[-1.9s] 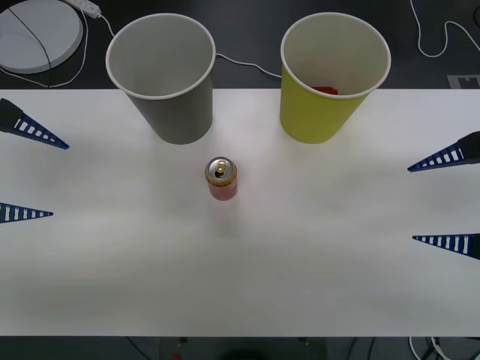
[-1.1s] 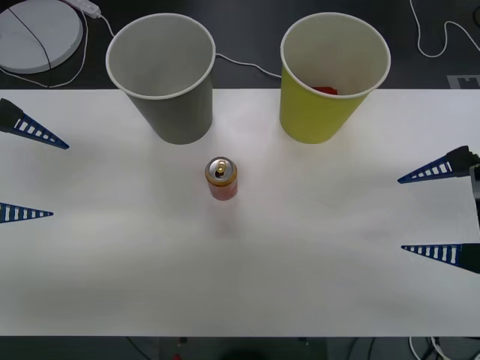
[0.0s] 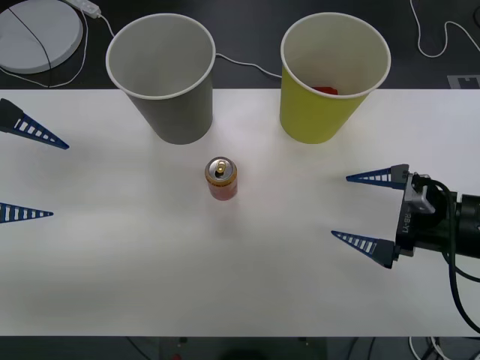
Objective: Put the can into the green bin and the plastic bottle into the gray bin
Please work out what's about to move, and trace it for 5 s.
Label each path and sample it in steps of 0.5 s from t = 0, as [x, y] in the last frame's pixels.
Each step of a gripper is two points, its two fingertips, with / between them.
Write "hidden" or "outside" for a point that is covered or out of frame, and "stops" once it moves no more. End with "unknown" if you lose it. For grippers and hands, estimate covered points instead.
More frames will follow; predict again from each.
red and gold soda can: [222, 178] [222, 178] [222, 178] [222, 178] [222, 178] [222, 178] [222, 178] [221, 177] [231, 178] [247, 182] [285, 185]
robot's right gripper: [333, 232]/[346, 182] [309, 229]/[327, 183] [288, 222]/[307, 180] [261, 215]/[284, 176] [233, 211]/[260, 174] [213, 202]/[241, 167] [201, 195]/[229, 162] [202, 190]/[222, 165] [208, 179]/[215, 171] [224, 181]/[230, 173] [266, 191]/[270, 181]

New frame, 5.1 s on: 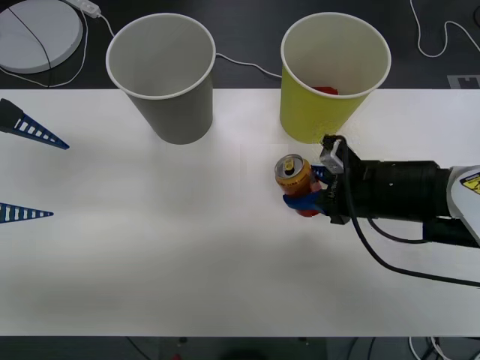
red and gold soda can: [299, 185] [355, 175] [413, 152] [439, 111] [421, 60] [385, 26] [363, 13] hidden hidden hidden hidden
robot's right gripper: [282, 192]/[286, 182] [336, 184]/[340, 174] [389, 163]/[395, 155] [424, 126]/[430, 118] [402, 75]/[408, 67] [369, 38]/[376, 31] [346, 24]/[354, 18] [339, 28]/[360, 8] [340, 32]/outside [358, 30]/outside [377, 59]/[392, 16]

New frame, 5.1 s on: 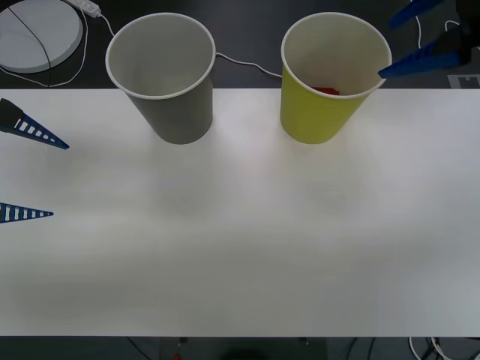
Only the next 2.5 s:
robot's right gripper: [382, 70]/[391, 25] [385, 117]/[383, 62] [382, 170]/[377, 108] [397, 206]/[389, 142] [406, 220]/[401, 158] [410, 225]/[405, 163]

